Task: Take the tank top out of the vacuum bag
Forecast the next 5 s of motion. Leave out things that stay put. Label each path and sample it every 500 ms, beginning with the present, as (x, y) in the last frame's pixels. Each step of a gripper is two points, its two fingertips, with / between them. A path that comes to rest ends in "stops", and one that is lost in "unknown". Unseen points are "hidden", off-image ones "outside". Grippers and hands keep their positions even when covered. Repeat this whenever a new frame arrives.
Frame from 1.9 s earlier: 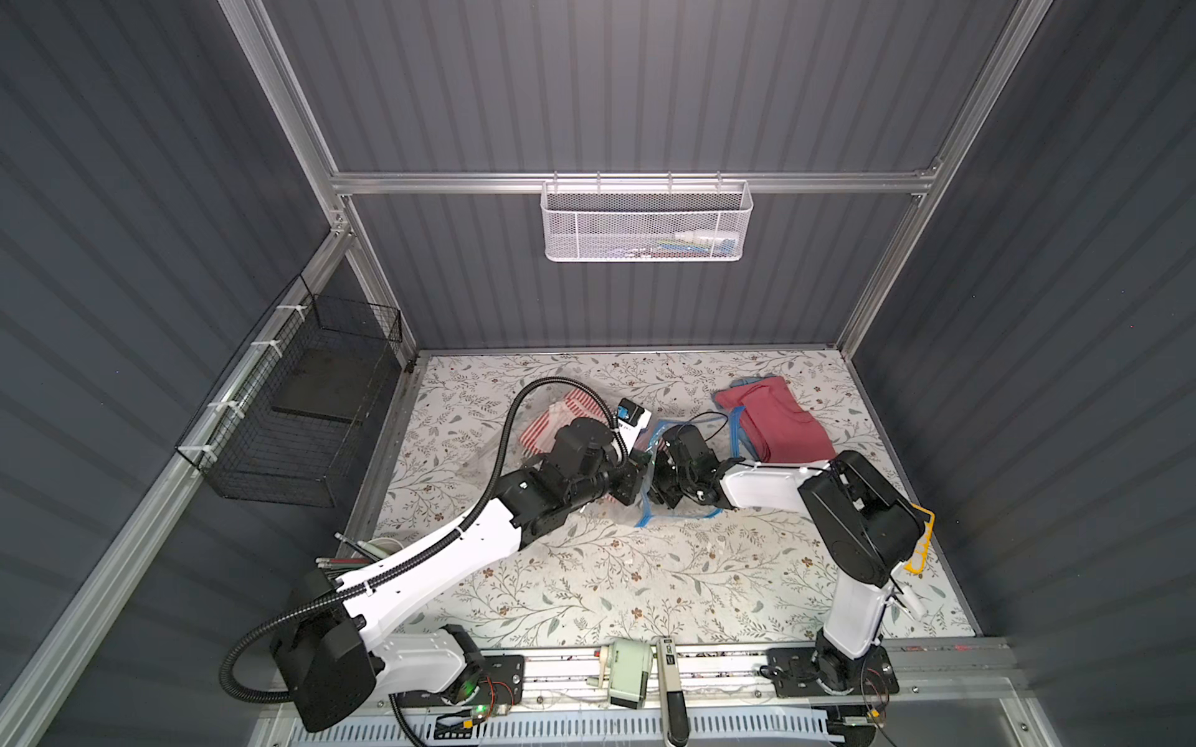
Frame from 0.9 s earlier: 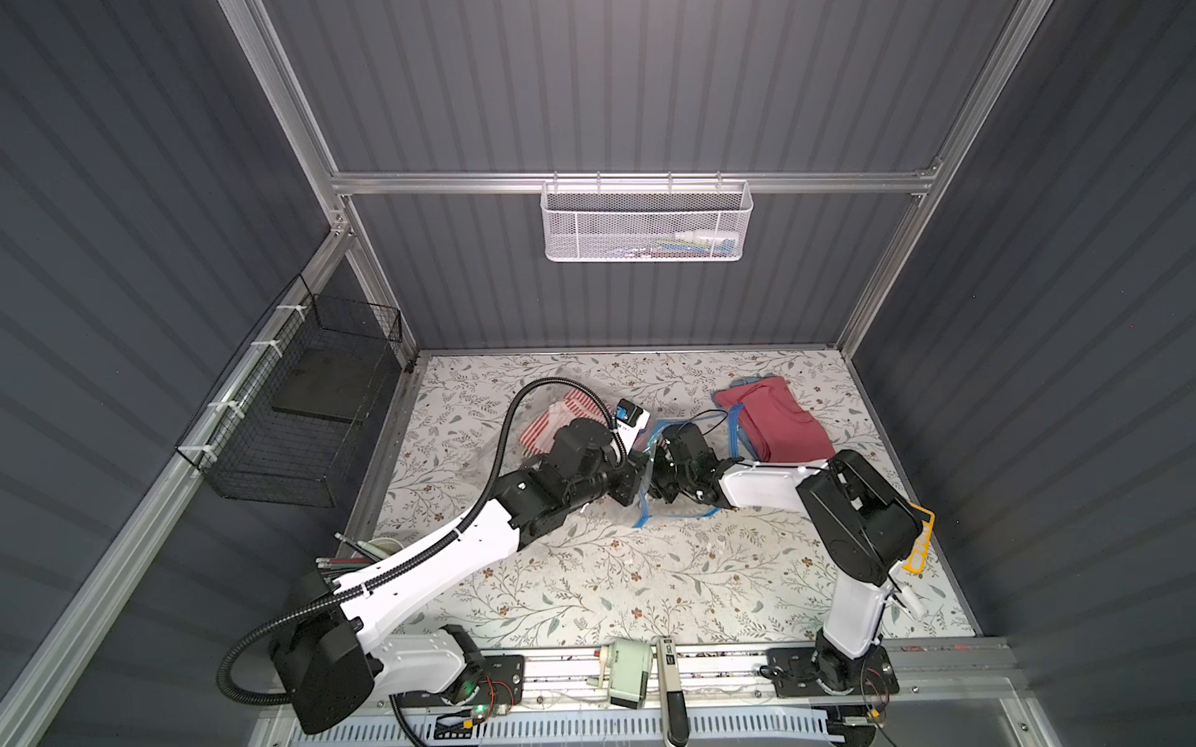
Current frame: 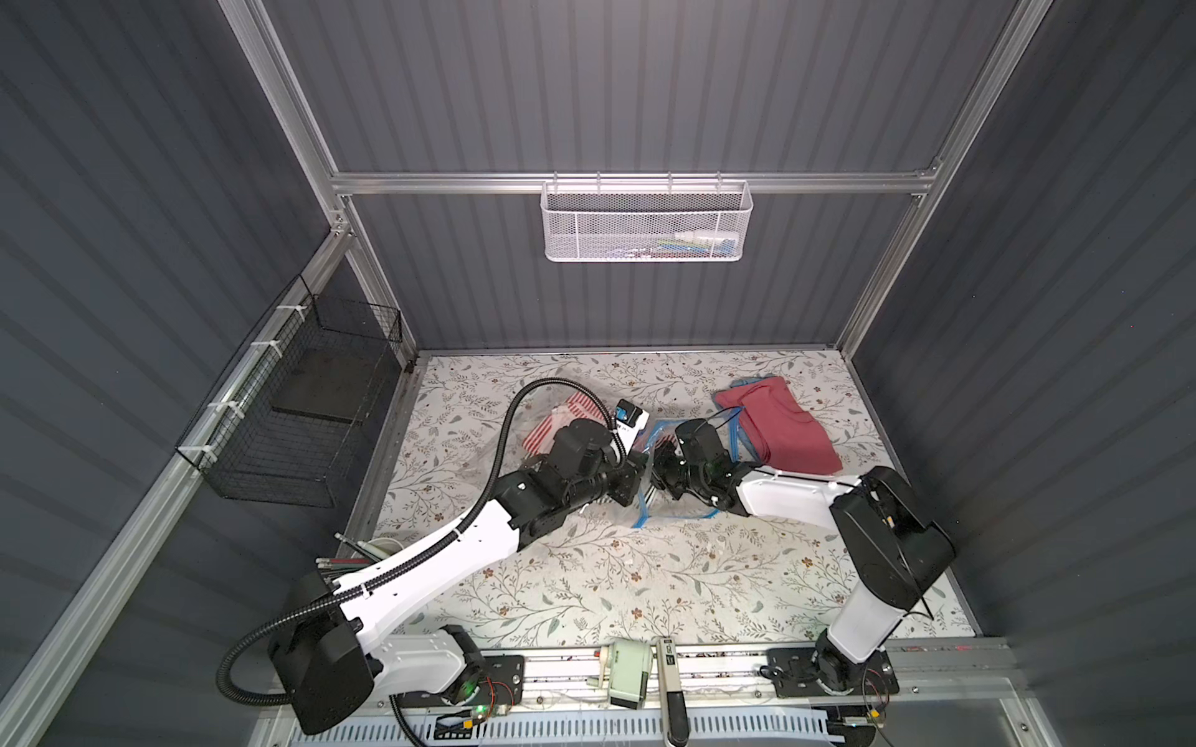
red and white striped tank top: (589, 446) (599, 449) (600, 450) (599, 450) (596, 448) (595, 447) (608, 455) (621, 464) (634, 472) (647, 480) (661, 481)
right gripper: (643, 463)/(641, 471) (651, 468)/(649, 477) (647, 482)/(647, 495) (644, 480)/(644, 495) (637, 472)/(633, 489) (634, 470)/(633, 480) (648, 466)/(647, 474) (656, 466)/(655, 473) (662, 468)/(661, 474) (672, 467)/(672, 472) (685, 464)/(685, 470)

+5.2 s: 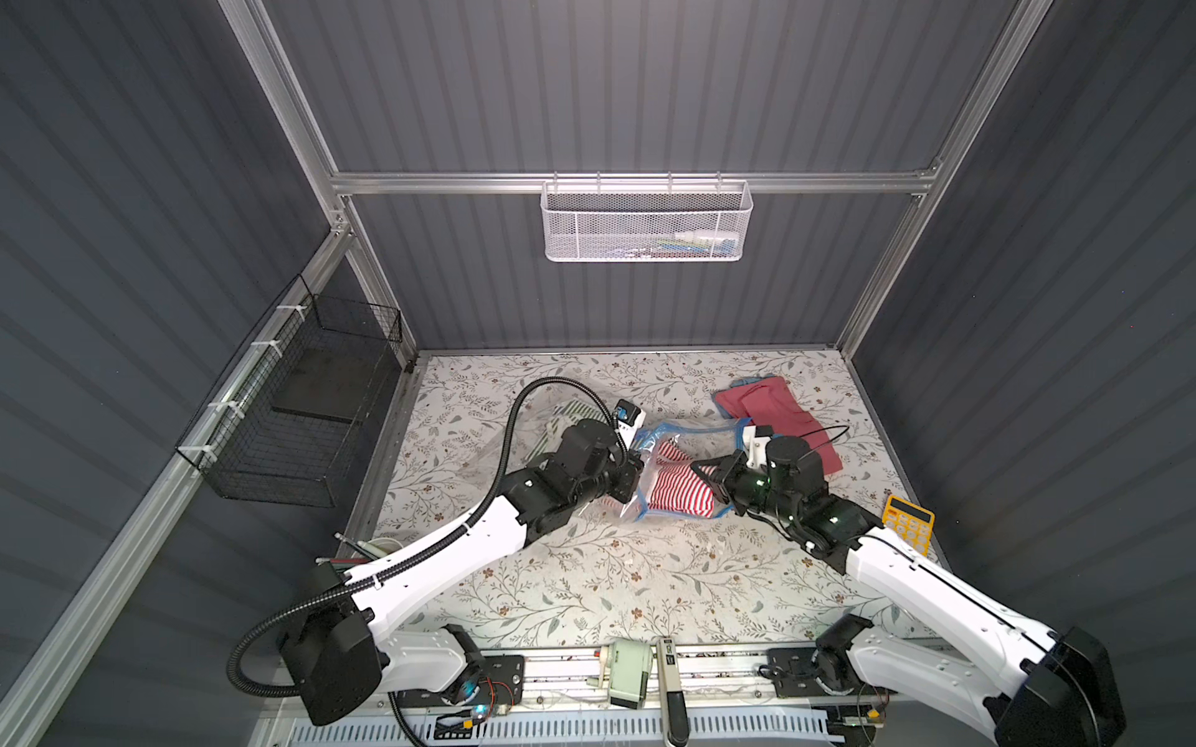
red and white striped tank top: (665, 482) (677, 484) (686, 484) (693, 482) (699, 478) (708, 472) (725, 464) (746, 458) (767, 457) (788, 448) (812, 422)
right gripper: (690, 463)/(690, 469) (698, 458)/(698, 464) (706, 454)/(706, 459) (714, 449)/(714, 454) (722, 442)/(722, 448) (734, 435)/(734, 440) (757, 424)/(757, 430) (777, 416)/(777, 421) (795, 412)/(795, 418) (817, 403)/(817, 409) (846, 375)/(846, 381)

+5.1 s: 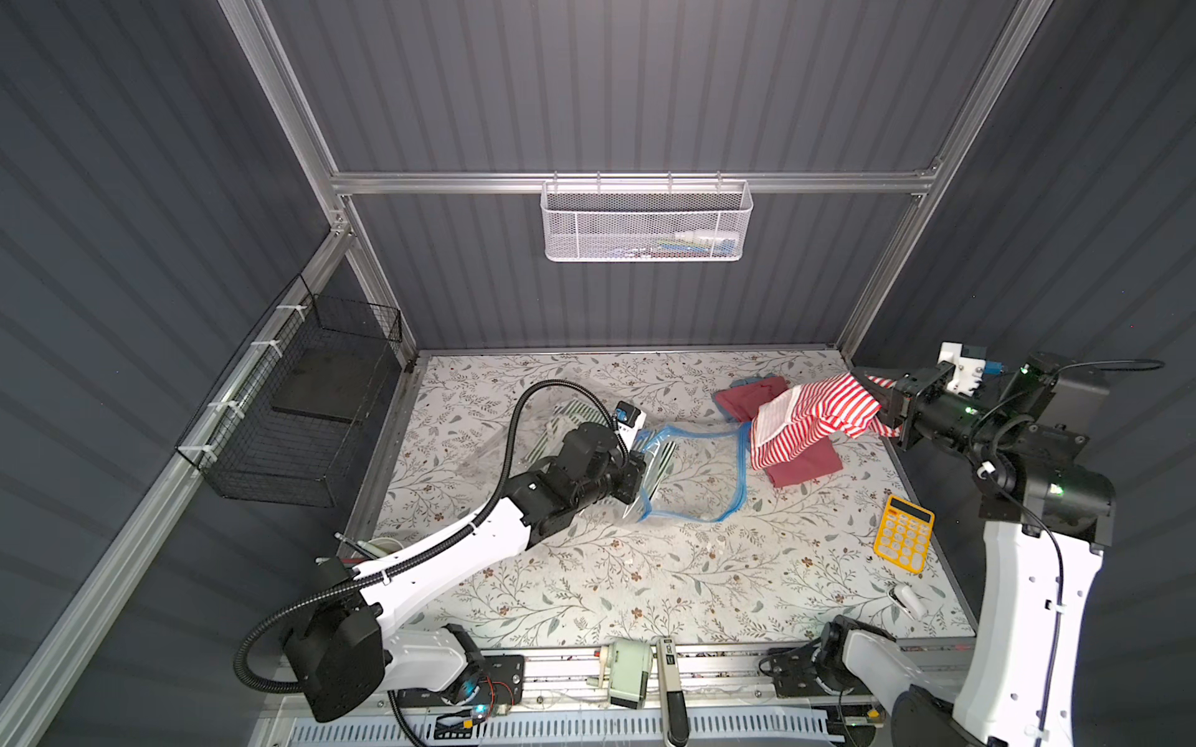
red and white striped tank top: (817, 416) (822, 404) (824, 395) (822, 387) (818, 379) (812, 374) (805, 370) (795, 365) (786, 361) (778, 353) (772, 353)
right gripper: (852, 370)/(852, 375) (859, 359)/(859, 365) (856, 353)/(856, 359) (851, 346)/(851, 352) (844, 338)/(844, 343) (838, 334)/(838, 340) (832, 332)/(832, 337) (820, 330)/(820, 336) (808, 326)/(808, 332) (801, 318)/(801, 324) (793, 318)/(793, 324)

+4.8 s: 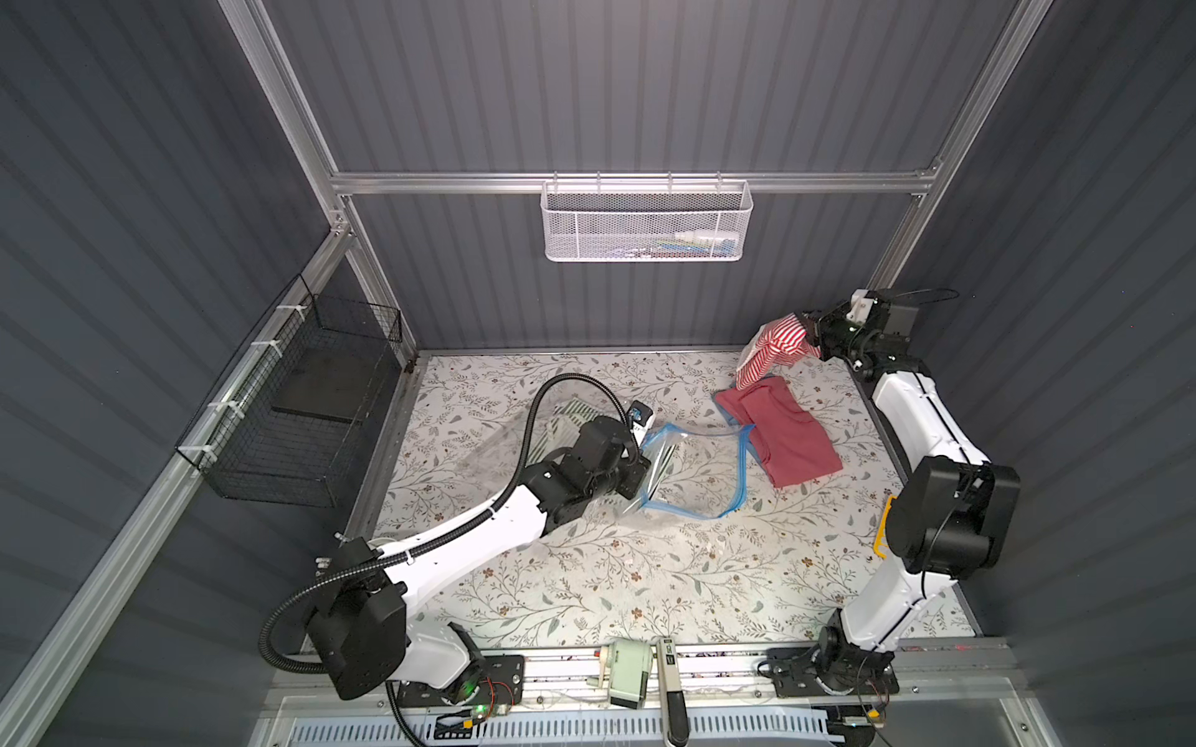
red and white striped tank top: (774, 347) (770, 360) (764, 370) (761, 387) (762, 397) (762, 404) (764, 408) (764, 413) (767, 421) stops
right gripper: (796, 314)/(796, 319) (789, 325)/(789, 331) (785, 338)/(785, 344) (787, 364)/(787, 370) (792, 383)/(792, 389) (792, 405)/(792, 410) (794, 415)/(794, 421) (791, 428)/(791, 434) (787, 439)/(787, 444) (788, 445)/(789, 452) (802, 450)/(807, 463)

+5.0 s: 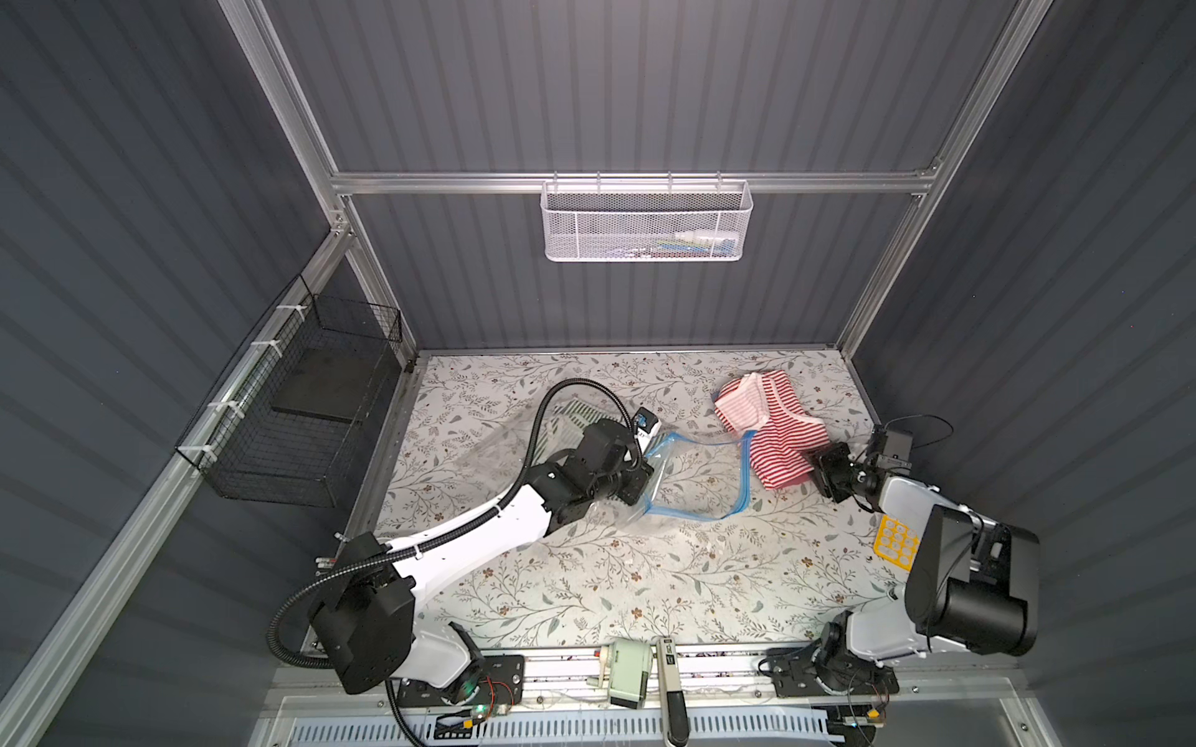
right gripper: (802, 450)/(807, 463) (833, 458)/(835, 484) (833, 458)/(839, 476) (844, 444)/(852, 465) (835, 449)/(840, 472) (826, 462)/(831, 482) (830, 460)/(835, 478) (836, 457)/(842, 474) (818, 462)/(827, 480) (785, 469)/(796, 489) (753, 476)/(766, 499)

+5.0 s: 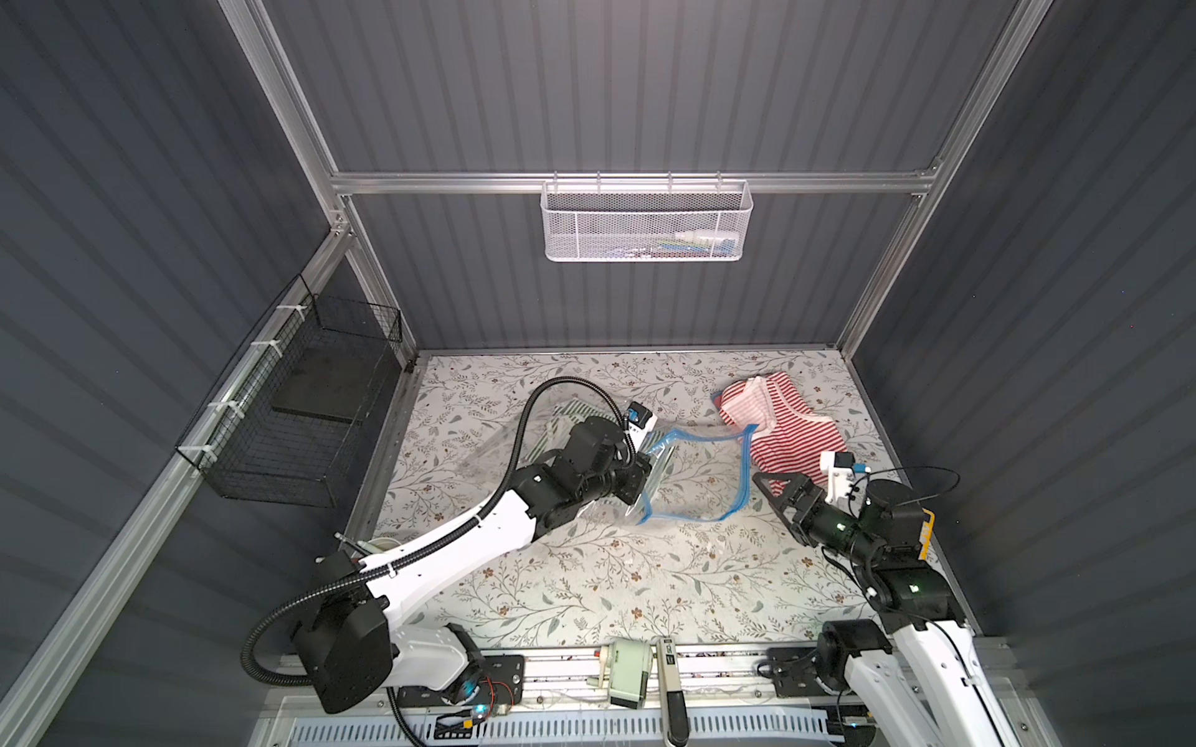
right gripper: (753, 476)/(766, 499) (720, 465)/(733, 486) (693, 459)/(706, 478) (688, 466)/(700, 484) (682, 472)/(693, 489) (676, 478)/(686, 495) (668, 487)/(675, 501) (659, 497)/(664, 508) (655, 493)/(659, 503) stops

